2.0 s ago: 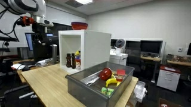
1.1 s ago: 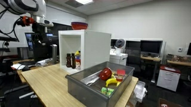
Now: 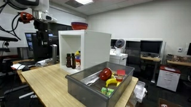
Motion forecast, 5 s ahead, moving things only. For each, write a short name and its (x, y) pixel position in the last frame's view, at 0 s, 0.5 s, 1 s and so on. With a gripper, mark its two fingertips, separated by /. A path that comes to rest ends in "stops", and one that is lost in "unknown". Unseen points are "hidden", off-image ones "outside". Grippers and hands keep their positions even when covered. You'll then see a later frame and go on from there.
gripper: (45, 48)/(41, 46) (45, 46)/(43, 43) (46, 45)/(46, 41) (48, 44)/(50, 39) (55, 42)/(57, 36) (60, 40)/(62, 35) (60, 40)/(62, 35) (61, 41)/(63, 36) (65, 47)/(68, 41) (75, 51)/(76, 48) (88, 53)/(84, 52)

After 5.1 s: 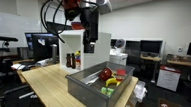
gripper: (91, 53)/(86, 53) (100, 54)/(94, 54) (107, 53)/(99, 55) (113, 54)/(104, 55) (115, 53)/(105, 55) (115, 53)/(105, 55) (115, 52)/(106, 54) (119, 52)/(109, 55) (120, 54)/(109, 56) (122, 56)/(110, 58) (127, 56)/(114, 58)

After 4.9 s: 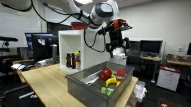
gripper: (126, 56)/(113, 58) (128, 58)/(115, 61) (128, 60)/(115, 62) (126, 59)/(114, 60) (124, 61)/(112, 61) (126, 63)/(113, 63) (125, 64)/(113, 63) (125, 64)/(112, 63) (125, 65)/(112, 64) (123, 68)/(111, 67) (121, 72)/(109, 70)

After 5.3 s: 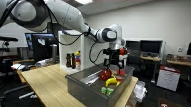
gripper: (119, 73)/(108, 72) (118, 76)/(107, 74) (118, 77)/(107, 75) (118, 78)/(107, 75) (120, 78)/(108, 76) (121, 76)/(109, 74) (120, 78)/(109, 75) (120, 79)/(109, 77) (119, 79)/(110, 78) (116, 80)/(112, 79) (115, 80)/(115, 80)

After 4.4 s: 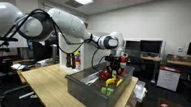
red tape roll: (117, 80) (117, 81) (117, 81) (115, 83) (110, 85) stops
gripper: (117, 80)/(112, 79) (115, 80)/(114, 80) (117, 80)/(112, 78) (120, 76)/(109, 75) (119, 77)/(109, 75) (117, 80)/(106, 77) (116, 82)/(106, 79) (116, 82)/(106, 79) (117, 80)/(107, 78) (114, 81)/(109, 79) (114, 82)/(107, 80)

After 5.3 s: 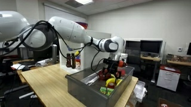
dark red bowl: (105, 74) (105, 74) (105, 74) (105, 74) (105, 74) (104, 73) (104, 71) stops
gripper: (115, 83)/(105, 80) (115, 83)/(105, 80) (114, 82)/(107, 80) (111, 81)/(110, 81) (111, 81)/(109, 80) (112, 77)/(106, 75) (114, 76)/(105, 72) (112, 73)/(104, 68) (112, 73)/(104, 68) (112, 73)/(104, 68) (112, 76)/(104, 70)

